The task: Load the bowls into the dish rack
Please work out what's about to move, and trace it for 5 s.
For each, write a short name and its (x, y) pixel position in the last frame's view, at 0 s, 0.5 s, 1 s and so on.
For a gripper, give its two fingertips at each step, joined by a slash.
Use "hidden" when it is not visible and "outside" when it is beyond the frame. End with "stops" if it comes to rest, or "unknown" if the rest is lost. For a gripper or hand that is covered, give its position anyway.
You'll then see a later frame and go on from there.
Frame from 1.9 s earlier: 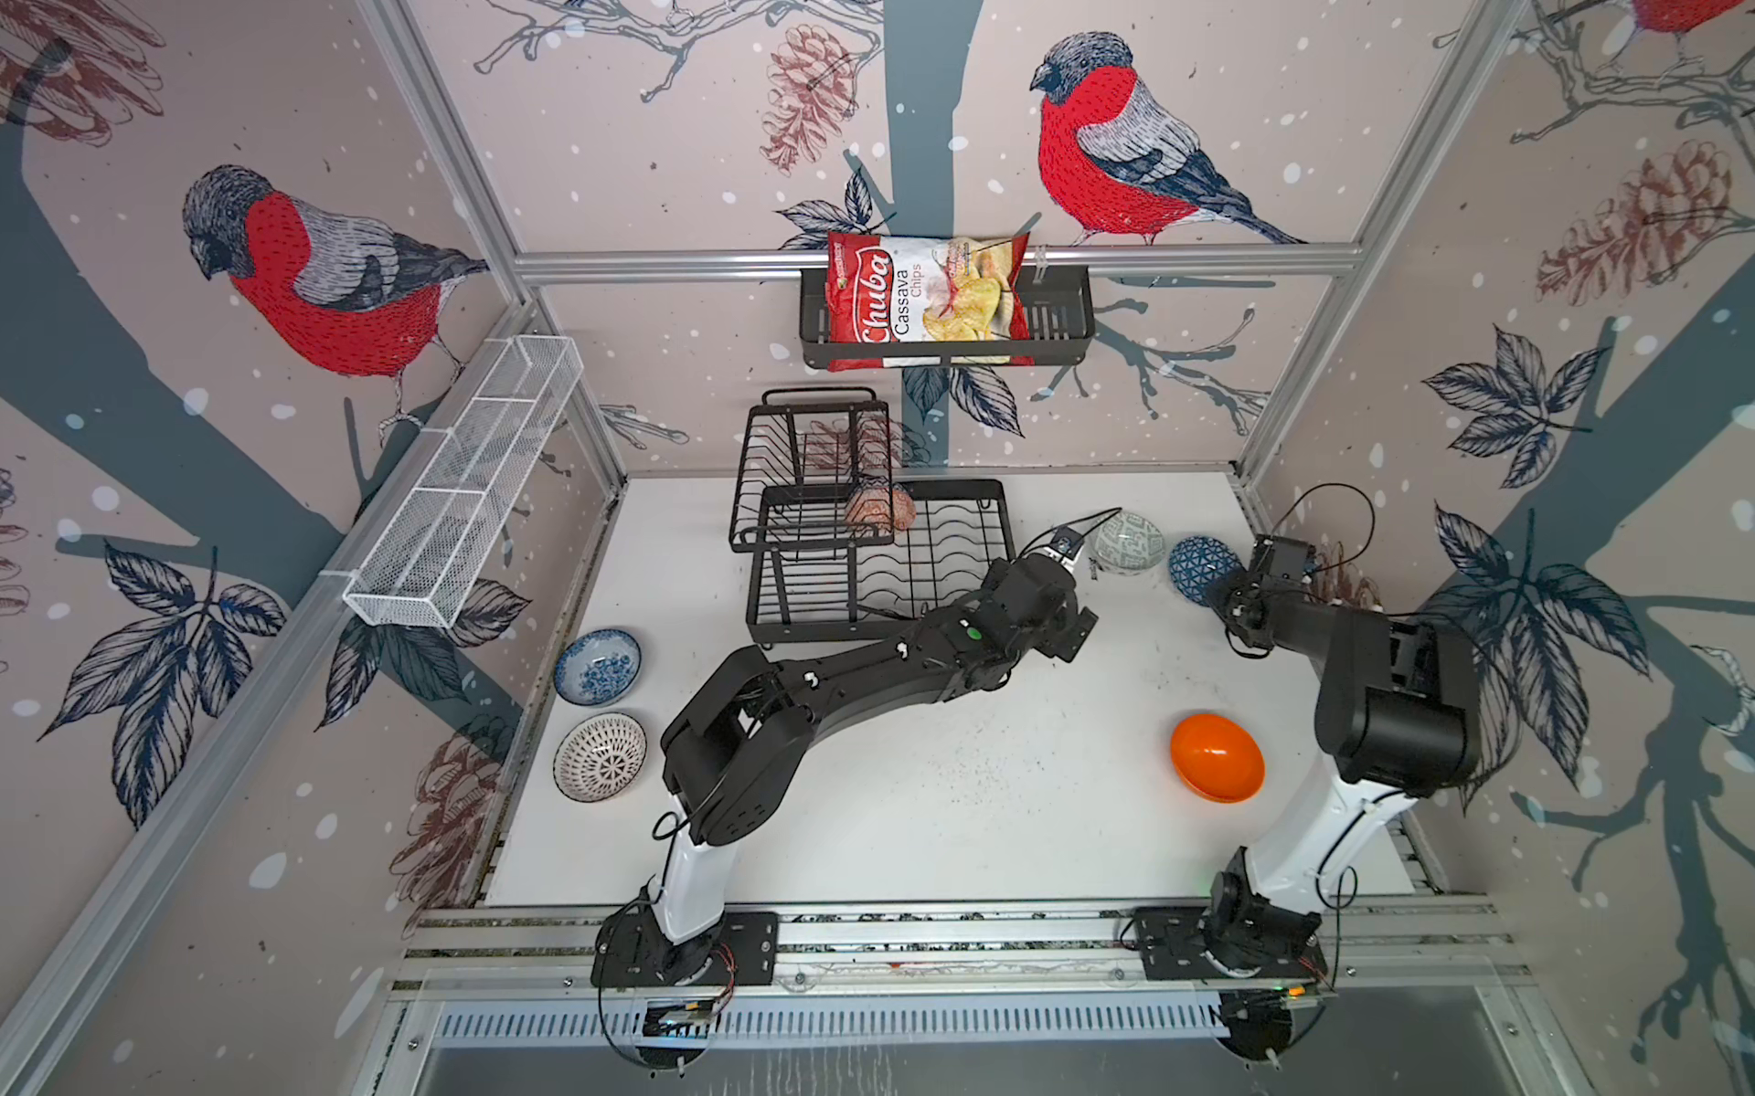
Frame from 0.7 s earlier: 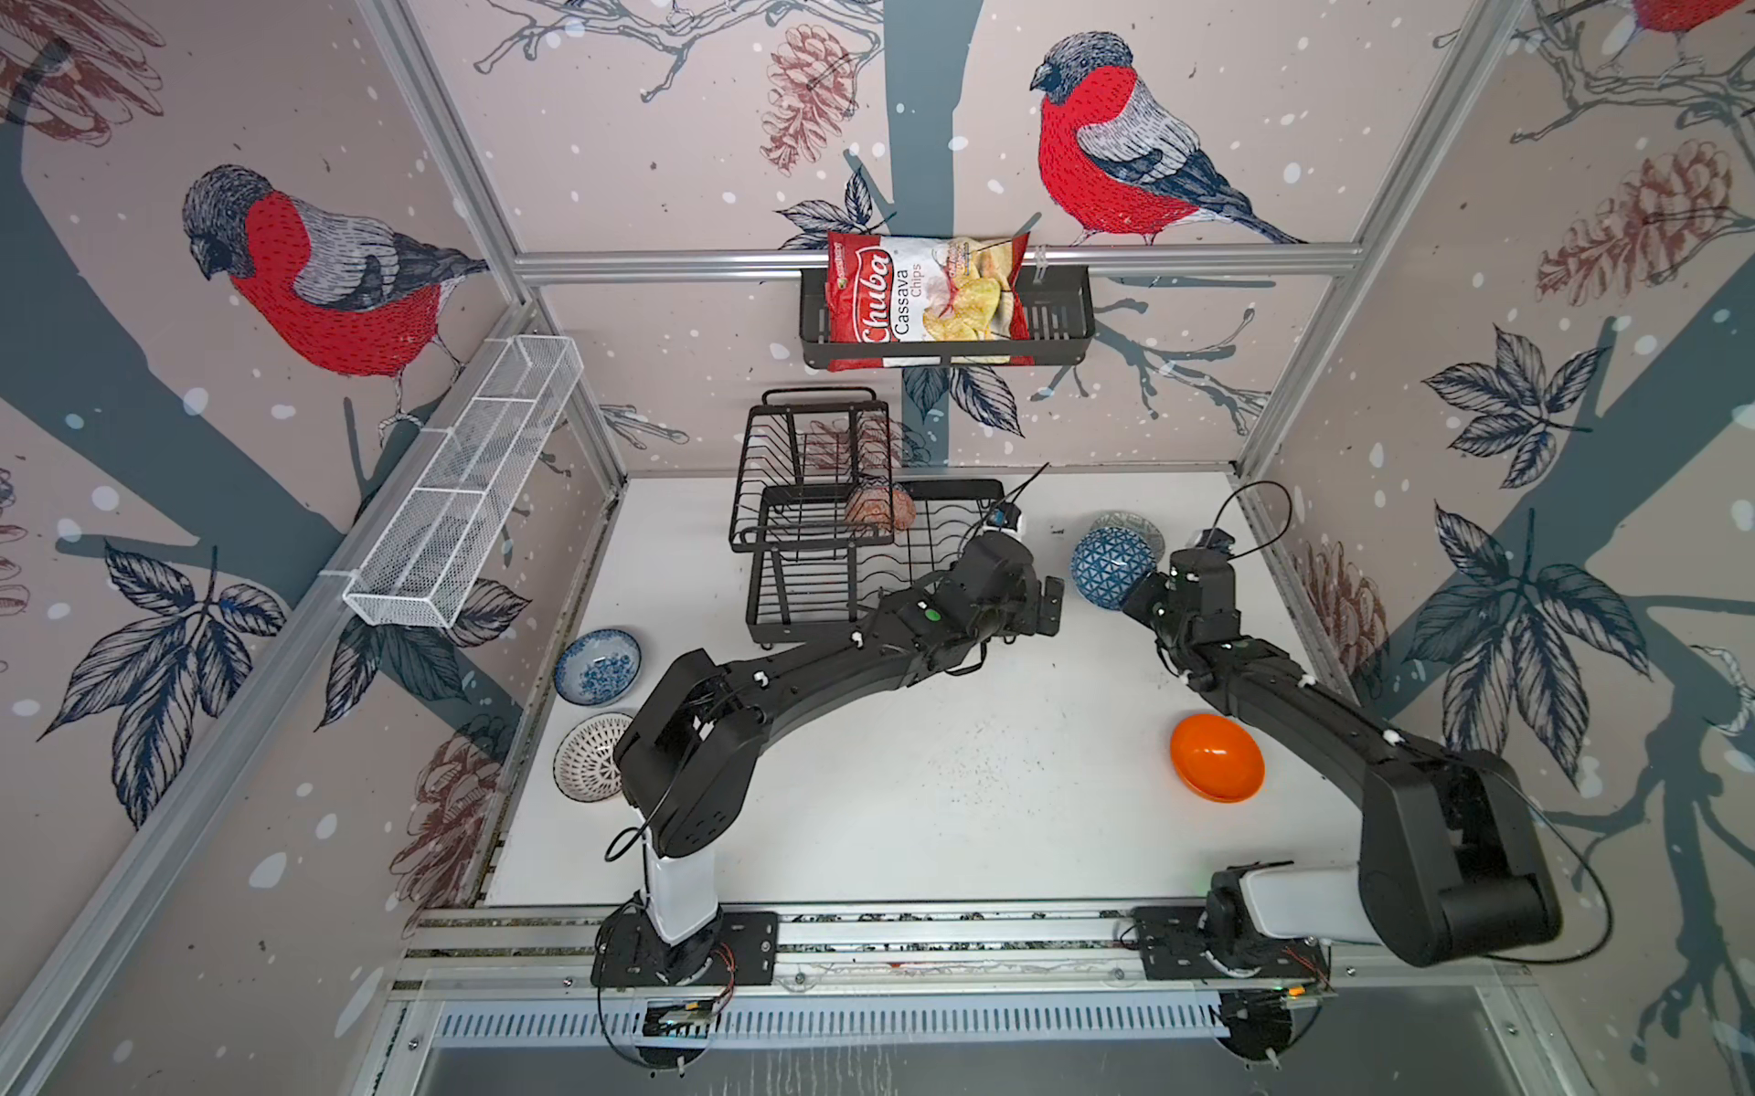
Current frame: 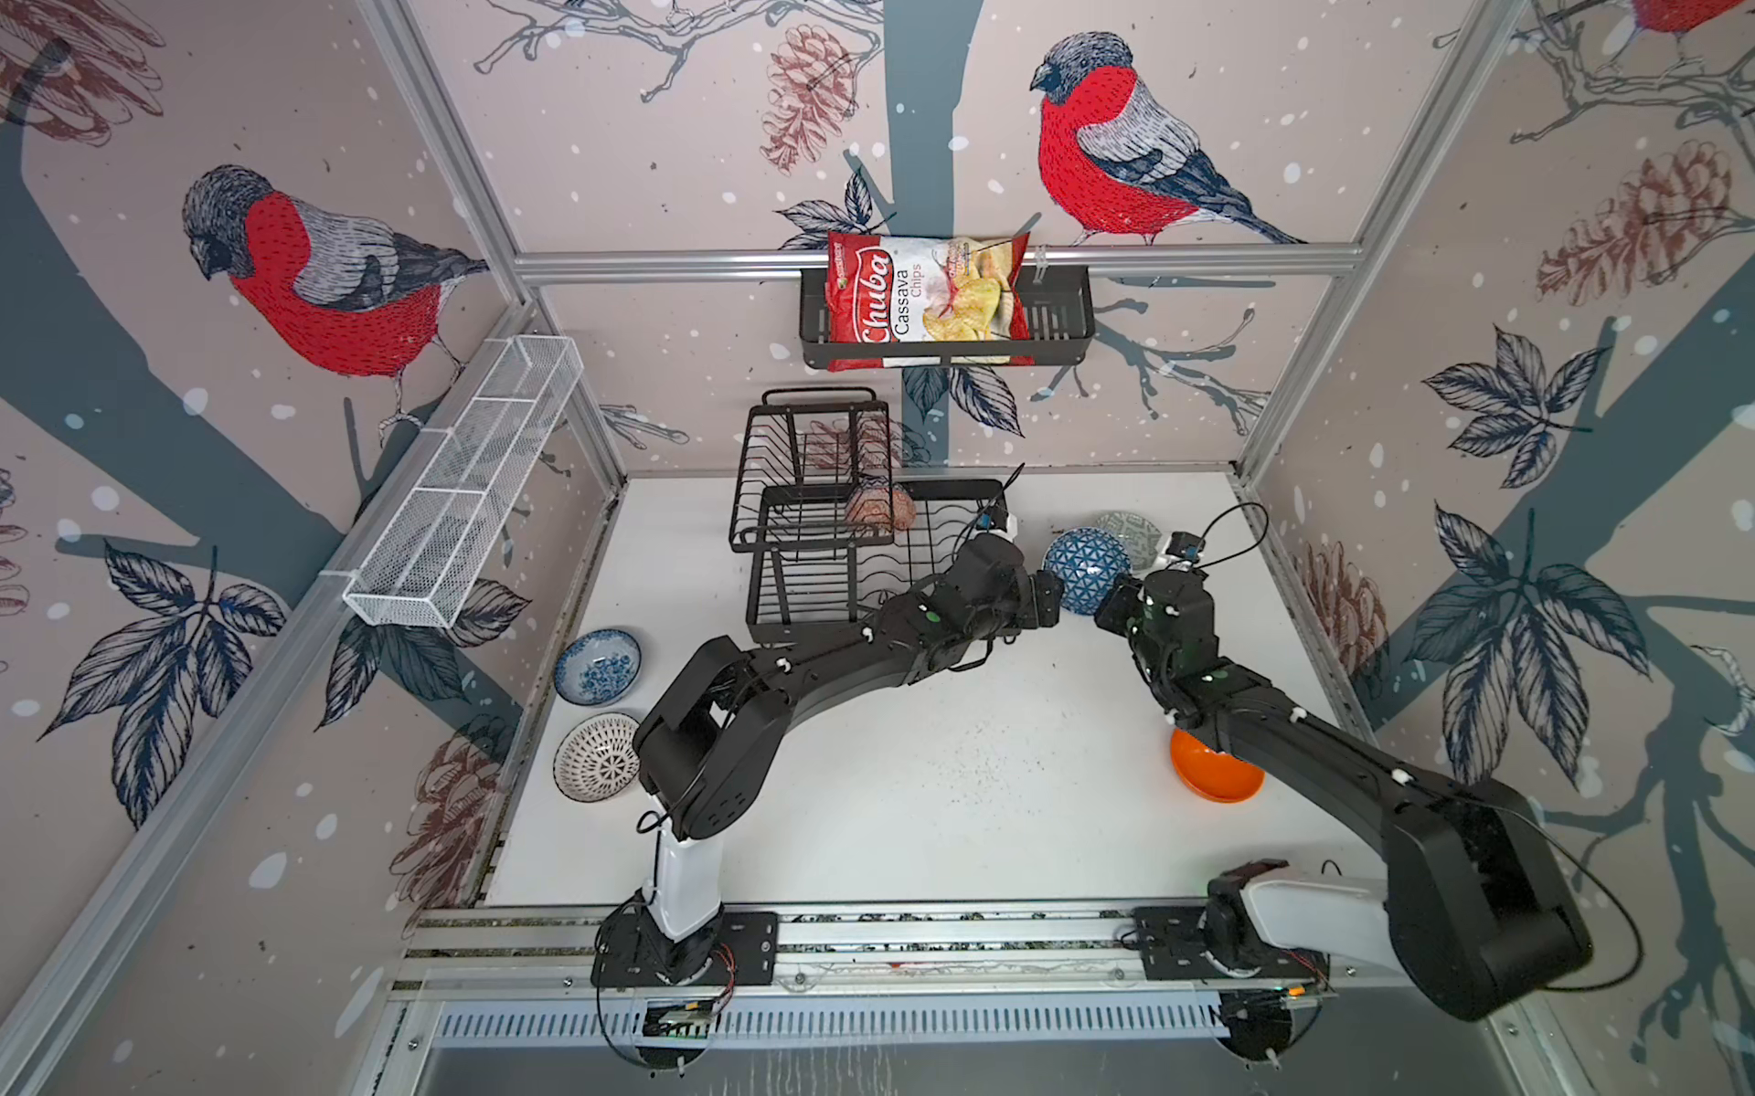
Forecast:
dark blue patterned bowl: (1086, 570) (1083, 573) (1085, 567) (1080, 564) (1077, 547) (1074, 531) (1073, 523) (1073, 530) (1061, 538) stops
robot's left gripper: (1011, 585)/(1062, 585) (1030, 579)/(1055, 578) (1049, 574)/(1060, 574) (1046, 570)/(1050, 570) (1049, 550)/(1052, 550) (1022, 515)/(1026, 515) (1025, 520)/(1028, 520) (1025, 527)/(1028, 528) stops
robot's right gripper: (1118, 577)/(1121, 578) (1116, 580)/(1119, 581) (1118, 575)/(1121, 575) (1112, 575)/(1115, 576) (1116, 561)/(1143, 573) (1119, 552)/(1164, 576) (1146, 545)/(1168, 575) (1119, 507)/(1116, 538) (1086, 502)/(1077, 532) (1072, 505)/(1068, 515) (1070, 507)/(1069, 509)

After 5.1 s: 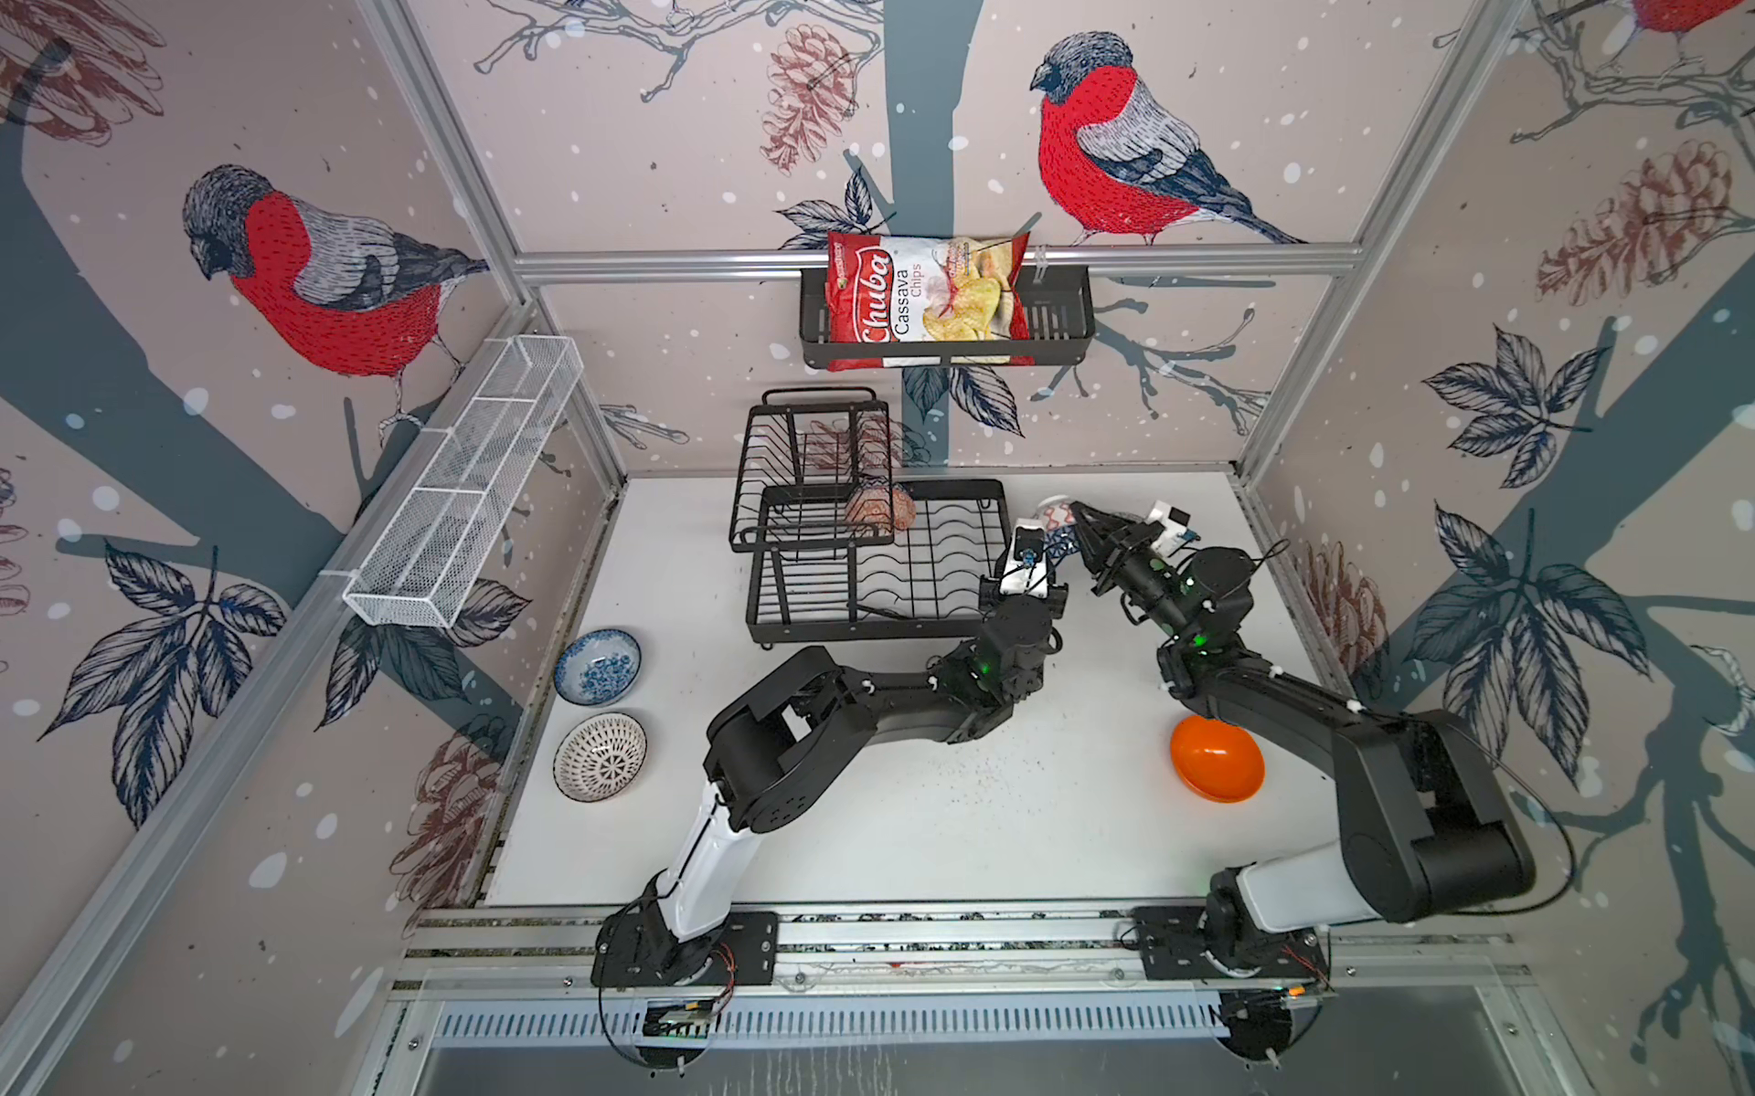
dark blue patterned bowl: (1053, 529) (1065, 529) (1065, 519) (1010, 514) (939, 521) (909, 521) (894, 521) stops
robot's left gripper: (1017, 533)/(1035, 535) (997, 532)/(1050, 539) (970, 520)/(1042, 539) (905, 465)/(977, 486) (855, 479)/(923, 502) (833, 482)/(898, 498) (831, 479)/(895, 493) stops
robot's right gripper: (1074, 506)/(1072, 508) (1084, 508)/(1083, 510) (1098, 501)/(1097, 503) (1021, 501)/(1020, 502) (946, 504)/(946, 506) (920, 507)/(920, 508) (898, 505)/(898, 506) (881, 501)/(881, 502) stops

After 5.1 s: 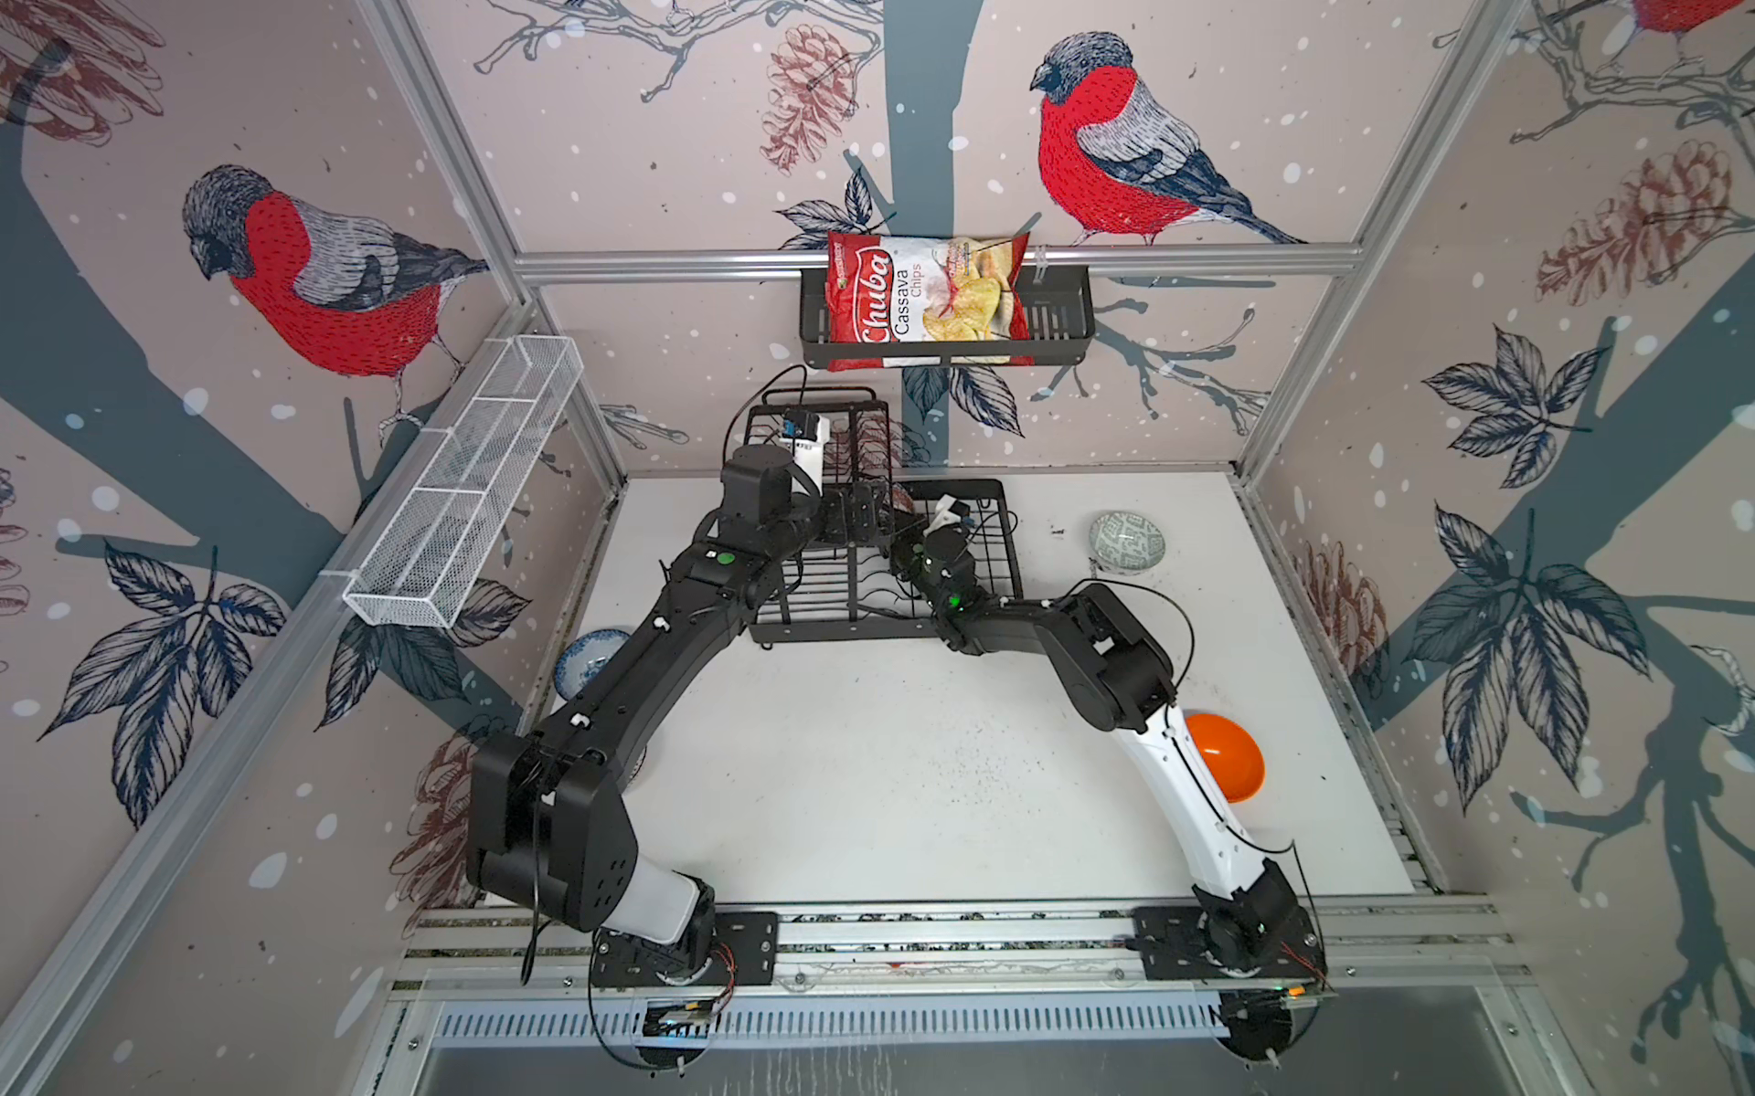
robot's left gripper: (821, 480)/(882, 488) (820, 480)/(881, 487) (819, 479)/(880, 486) (819, 479)/(880, 486) (819, 479)/(880, 486) (819, 478)/(880, 485) (813, 474)/(876, 481) (763, 466)/(833, 468) (655, 535)/(731, 515) (627, 622)/(694, 591) (622, 656)/(683, 623)
robot's right gripper: (872, 504)/(872, 506) (870, 502)/(870, 504) (863, 503)/(864, 508) (862, 497)/(863, 505) (874, 499)/(875, 508) (891, 500)/(893, 511) (921, 483)/(929, 501) (964, 478)/(1007, 501) (955, 546)/(1014, 541) (943, 583)/(1004, 568) (966, 573)/(1027, 561)

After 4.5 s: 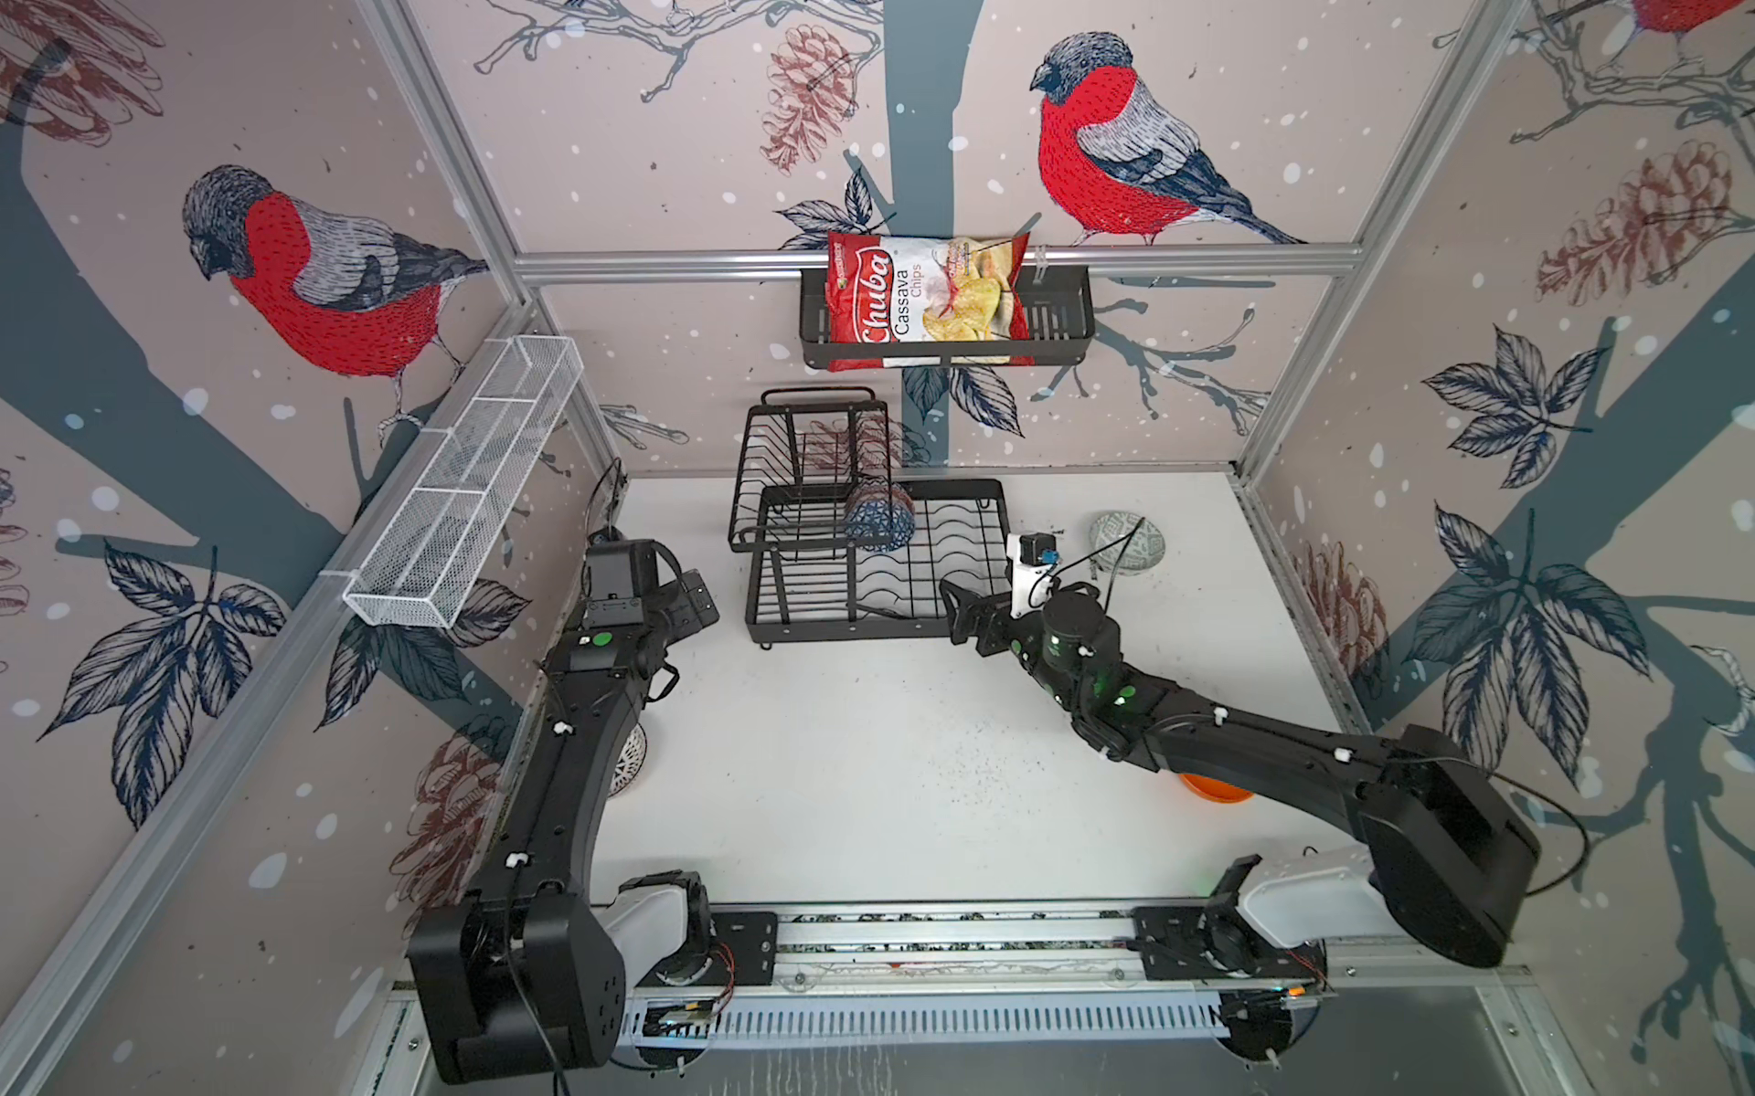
blue and white floral bowl: hidden hidden (606, 666) (611, 666) (617, 666) (630, 669) (655, 675) (680, 682) (702, 685) hidden hidden
robot's left gripper: (626, 624)/(693, 592) (618, 657)/(680, 624) (623, 654)/(668, 631) (636, 659)/(664, 646) (651, 651)/(654, 650) (698, 641)/(701, 640) (729, 658)/(732, 658) (723, 659)/(726, 658) (754, 660)/(757, 658) (854, 696)/(857, 696) (964, 690)/(967, 691)
robot's right gripper: (944, 584)/(1005, 568) (966, 573)/(1027, 561) (967, 574)/(1027, 563) (964, 577)/(1024, 568) (971, 572)/(1031, 565) (989, 562)/(1048, 562) (1010, 555)/(1066, 564) (1012, 555)/(1067, 564) (1014, 556)/(1070, 566) (1033, 554)/(1087, 572) (1085, 555)/(1133, 589)

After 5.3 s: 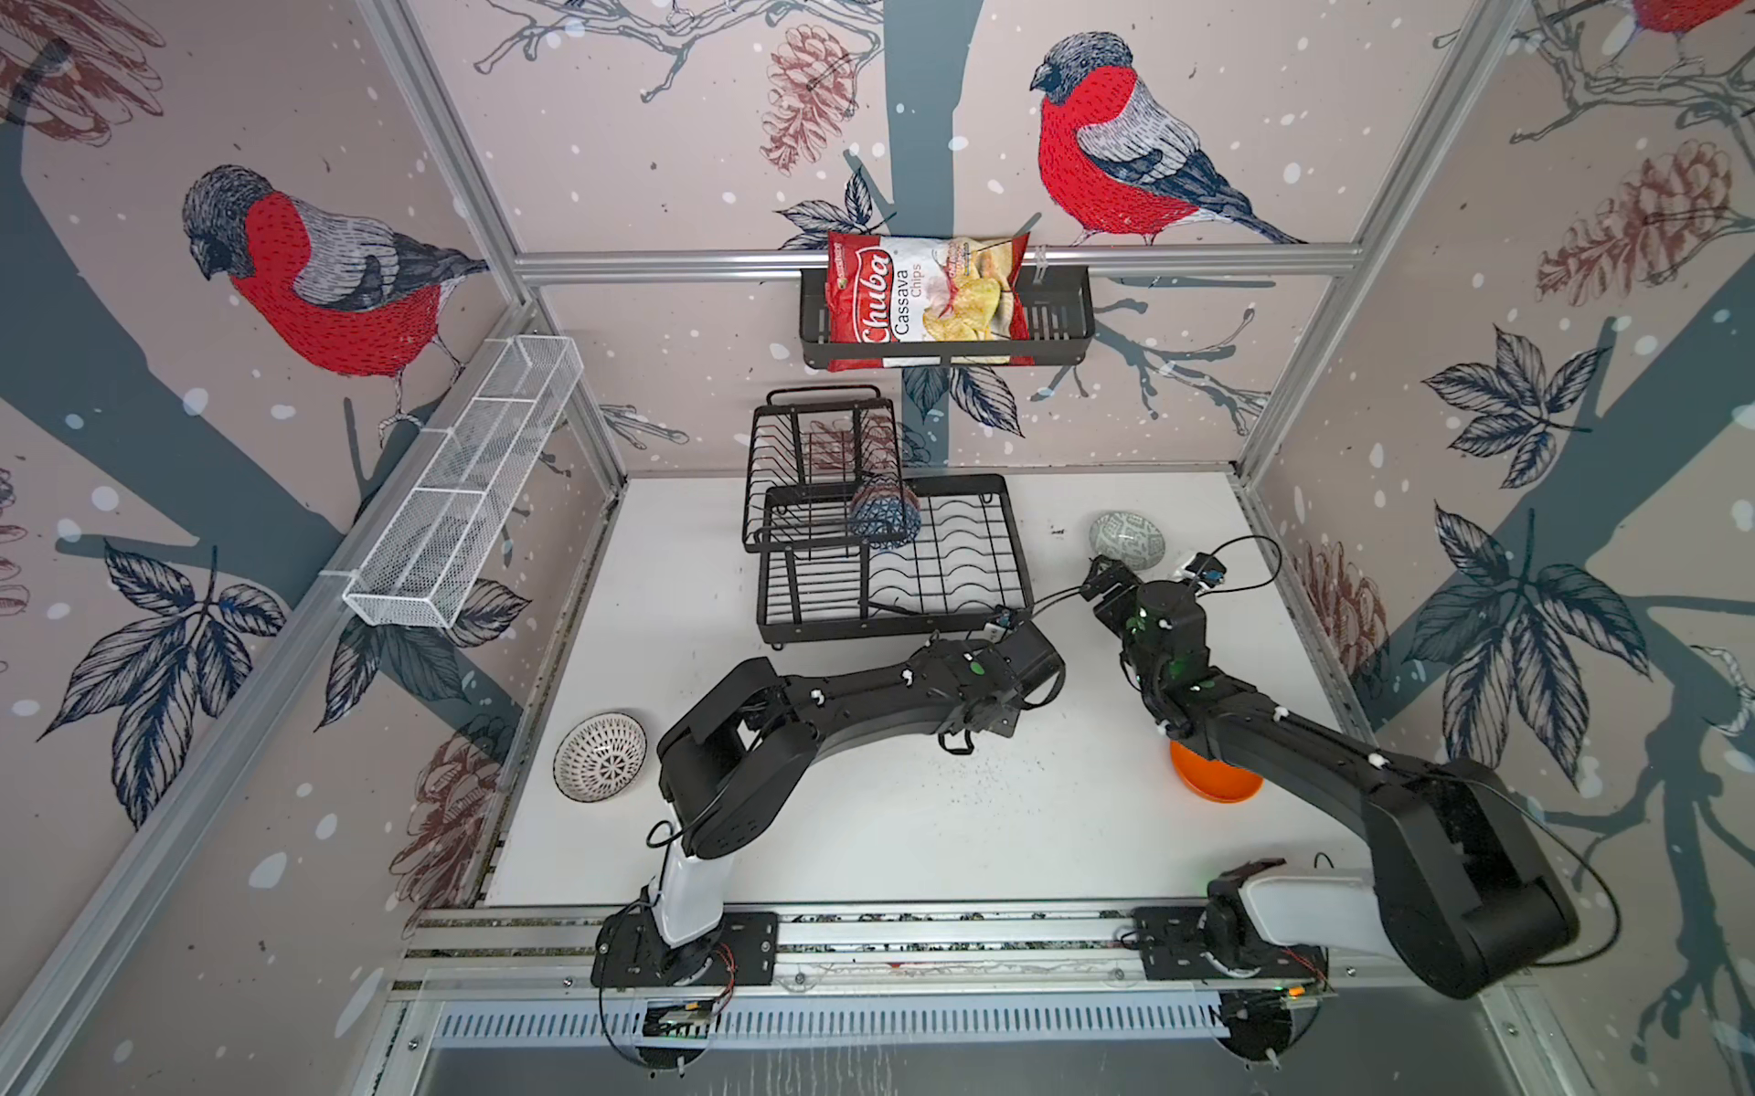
robot's left gripper: (981, 695)/(984, 697) (981, 696)/(991, 701) (963, 661)/(1006, 677) (917, 553)/(990, 574) (877, 545)/(948, 560) (860, 583)/(924, 593) (876, 592)/(933, 600) (880, 595)/(937, 604) stops
robot's right gripper: (1098, 560)/(1142, 598) (1099, 562)/(1141, 601) (1098, 563)/(1140, 601) (1068, 554)/(1113, 588) (989, 586)/(1045, 598) (958, 660)/(1009, 660) (963, 677)/(997, 676) (971, 672)/(985, 672) (986, 657)/(989, 657) stops

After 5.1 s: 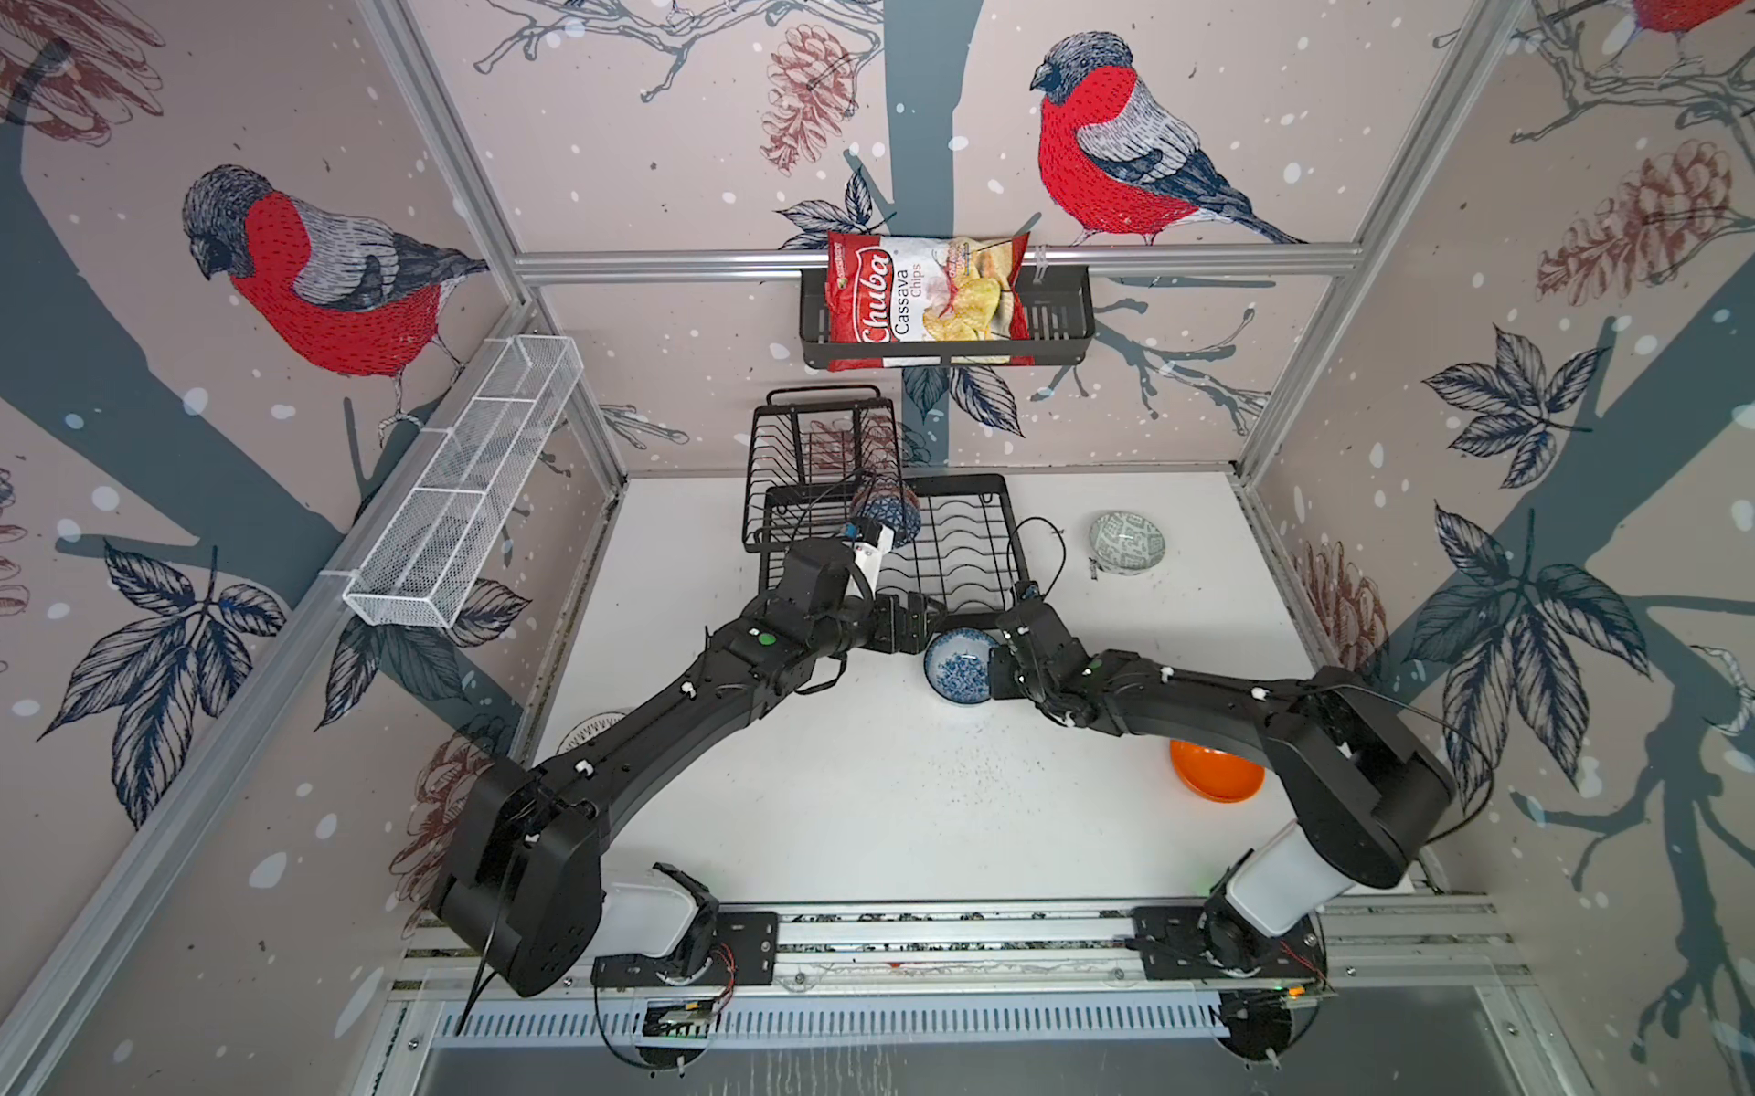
blue and white floral bowl: (962, 666) (962, 669) (981, 638) (1012, 576) (1025, 545) (1021, 541) (1012, 516) (1001, 477) (992, 449) (989, 461) (976, 460)
robot's left gripper: (888, 602)/(943, 610) (888, 601)/(943, 609) (906, 602)/(961, 614) (940, 563)/(994, 570) (981, 544)/(996, 545) (989, 539)/(992, 539) (972, 506)/(976, 506) (952, 446)/(956, 446) (947, 445)/(952, 445) (956, 456)/(961, 456) (944, 464)/(949, 464)
robot's right gripper: (997, 660)/(1004, 660) (993, 663)/(997, 663) (1014, 633)/(1016, 633) (1048, 565)/(1051, 565) (1061, 542)/(1064, 543) (1060, 546)/(1064, 546) (1038, 506)/(1079, 515) (1046, 423)/(1088, 455) (1021, 392)/(1029, 440) (1012, 397)/(1009, 427) (992, 424)/(991, 427)

